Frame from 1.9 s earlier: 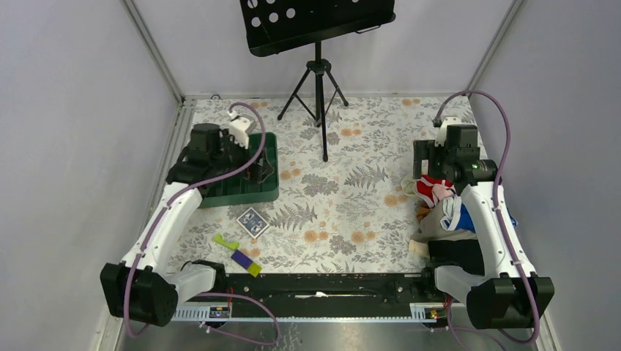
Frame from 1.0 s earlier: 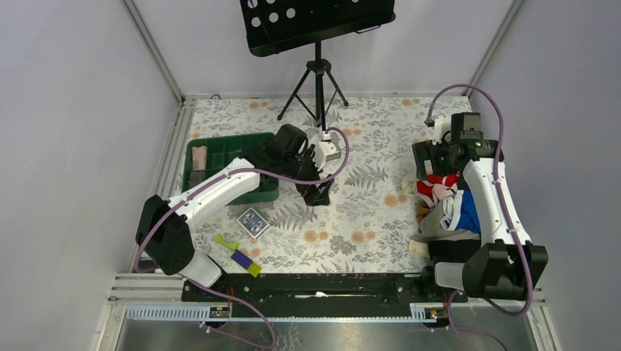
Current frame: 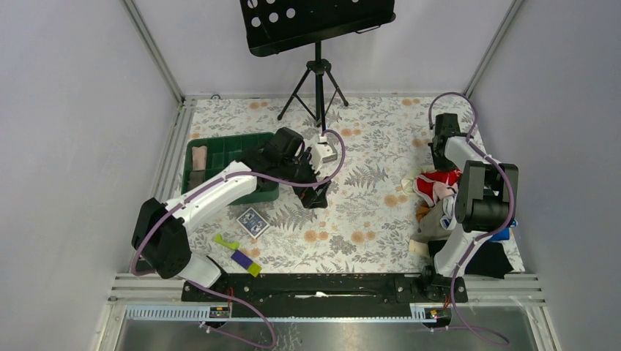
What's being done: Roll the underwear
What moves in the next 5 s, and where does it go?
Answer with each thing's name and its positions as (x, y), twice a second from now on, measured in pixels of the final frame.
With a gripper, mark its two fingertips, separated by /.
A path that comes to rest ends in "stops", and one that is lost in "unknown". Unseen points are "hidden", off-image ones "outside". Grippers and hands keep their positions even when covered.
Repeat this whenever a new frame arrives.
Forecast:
red underwear with white trim: (436, 185) (451, 173) (407, 174) (349, 198) (347, 199) (347, 199) (347, 200) (346, 201) (351, 199) stops
robot's left gripper: (317, 184)/(327, 205) (317, 184)/(328, 205) (302, 172)/(316, 190) (289, 164)/(305, 177) (311, 174)/(319, 178) (333, 176)/(336, 179) (340, 174)/(341, 175) (344, 178)/(344, 178) (384, 162)/(391, 160) (324, 168)/(336, 170) (303, 192)/(317, 193)
robot's right gripper: (447, 171)/(449, 171) (469, 145)/(469, 145) (414, 154)/(414, 154) (357, 178)/(357, 178) (350, 179)/(350, 179) (350, 180)/(350, 180) (351, 182)/(351, 182) (353, 181)/(362, 175) (398, 161)/(414, 158) (394, 169)/(406, 171) (377, 161)/(394, 163)

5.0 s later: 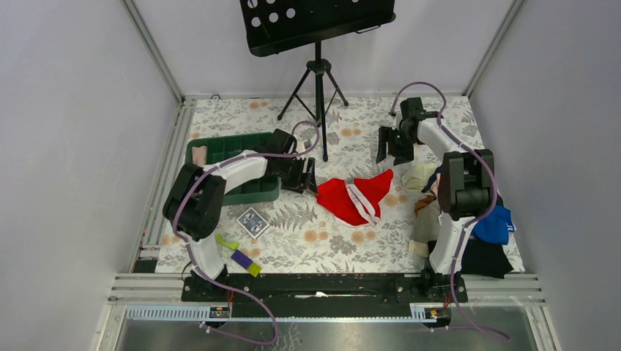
red underwear with white trim: (355, 199) (355, 199) (351, 198) (346, 187) (340, 215) (343, 211) stops
robot's left gripper: (303, 192)/(317, 193) (316, 191)/(326, 190) (316, 188)/(316, 188) (299, 176)/(299, 176) (294, 182)/(294, 182) (284, 164)/(297, 165) (280, 178)/(291, 182) (283, 176)/(296, 181) (296, 171)/(308, 173) (297, 174)/(310, 177) (297, 178)/(307, 179)
robot's right gripper: (378, 162)/(394, 164) (381, 170)/(395, 171) (382, 174)/(382, 174) (390, 156)/(390, 156) (385, 181)/(385, 181) (401, 171)/(422, 172) (406, 183)/(423, 179) (400, 193)/(410, 189) (393, 186)/(404, 184) (390, 188)/(400, 187) (387, 184)/(396, 183)

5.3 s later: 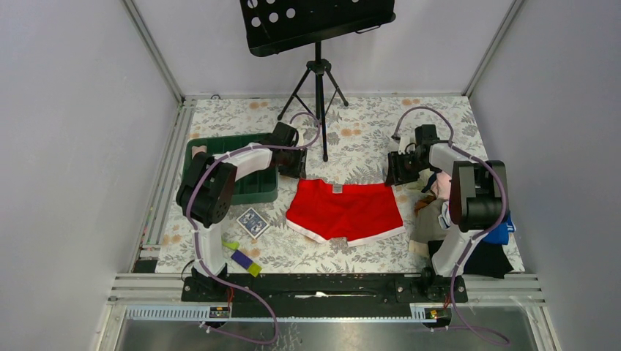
red underwear with white trim: (343, 210) (343, 210) (343, 210) (343, 210) (343, 210) (344, 210) (344, 203) (344, 189) (344, 187) (339, 202) (338, 204)
robot's left gripper: (299, 177)/(305, 178) (299, 177)/(307, 178) (297, 179)/(305, 181) (294, 183)/(303, 186) (298, 183)/(305, 185) (309, 183)/(309, 183) (299, 175)/(299, 175) (297, 159)/(297, 159) (295, 159)/(295, 159) (292, 171)/(292, 172) (295, 159)/(309, 161)
robot's right gripper: (386, 184)/(394, 183) (384, 183)/(391, 182) (382, 183)/(388, 182) (381, 184)/(390, 182) (385, 188)/(394, 187) (390, 186)/(390, 186) (392, 181)/(392, 181) (394, 170)/(394, 170) (399, 171)/(399, 171) (398, 188)/(398, 188) (393, 173)/(401, 175)

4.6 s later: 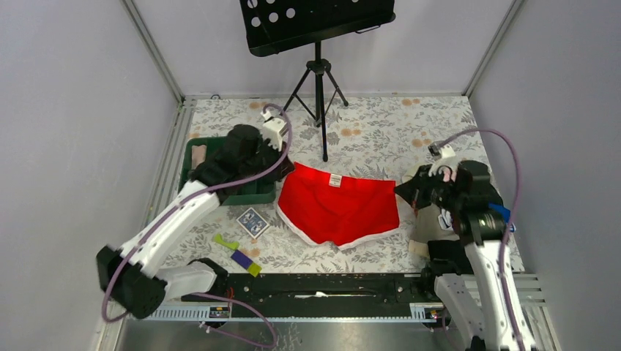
red underwear with white trim: (337, 207) (339, 203) (339, 203) (340, 202) (341, 201) (341, 201) (341, 201) (342, 201) (346, 202) stops
robot's left gripper: (294, 167)/(295, 167) (294, 153)/(309, 156) (296, 180)/(306, 186) (294, 192)/(302, 196) (289, 186)/(300, 192) (296, 170)/(305, 176) (298, 179)/(304, 186) (292, 187)/(299, 195) (287, 174)/(299, 180) (304, 184)/(304, 184) (297, 207)/(297, 207)
robot's right gripper: (395, 188)/(395, 188) (395, 160)/(405, 161) (388, 173)/(394, 173) (384, 184)/(387, 184) (380, 157)/(387, 157) (383, 160)/(391, 159) (391, 200)/(393, 196) (392, 218)/(393, 215) (402, 220)/(404, 214) (390, 197)/(397, 189) (382, 188)/(390, 182)

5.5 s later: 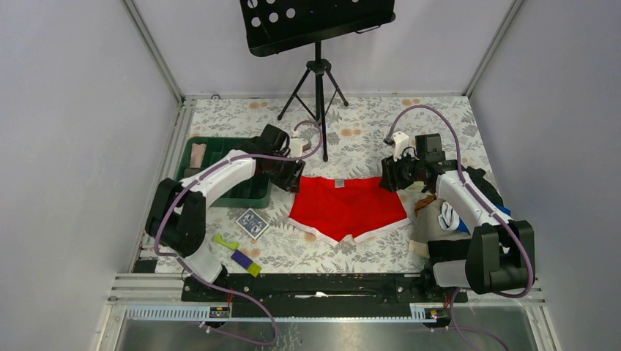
robot's left gripper: (292, 188)/(299, 192) (297, 173)/(307, 177) (297, 175)/(305, 177) (298, 177)/(304, 178) (299, 178)/(304, 179) (303, 180)/(304, 180) (298, 182)/(299, 182) (297, 182)/(297, 182) stops
robot's right gripper: (379, 185)/(388, 180) (383, 183)/(392, 177) (383, 185)/(393, 179) (383, 185)/(393, 179) (383, 185)/(393, 179) (345, 208)/(348, 197) (299, 219)/(298, 209) (287, 230)/(284, 220) (289, 235)/(286, 226) (286, 233)/(283, 225) (283, 230)/(282, 227)

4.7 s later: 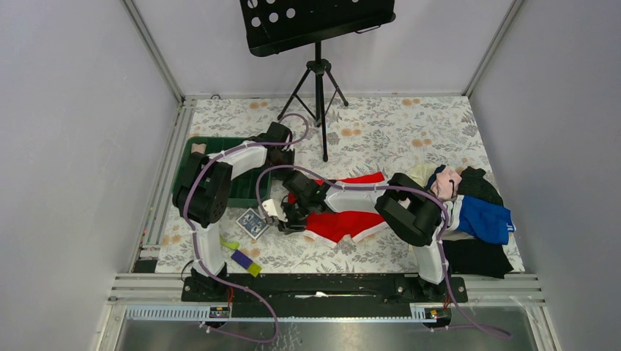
red underwear with white trim: (342, 207) (337, 206) (330, 205) (331, 205) (332, 204) (326, 204) (320, 203) (329, 201) (340, 198) (343, 200) (346, 203)
robot's left gripper: (293, 182)/(293, 182) (291, 181)/(292, 181) (292, 169)/(292, 169) (311, 156)/(312, 156) (292, 163)/(292, 163) (287, 159)/(287, 159) (282, 160)/(291, 163) (283, 169)/(294, 173) (293, 196)/(301, 200) (291, 203)/(298, 207) (291, 222)/(297, 227)
robot's right gripper: (285, 234)/(282, 226) (280, 226)/(280, 226) (268, 207)/(268, 207) (287, 197)/(287, 197) (277, 197)/(277, 197) (274, 202)/(276, 195) (333, 177)/(335, 174) (351, 192)/(352, 190) (369, 188)/(372, 187) (349, 167)/(351, 166) (340, 179)/(342, 179)

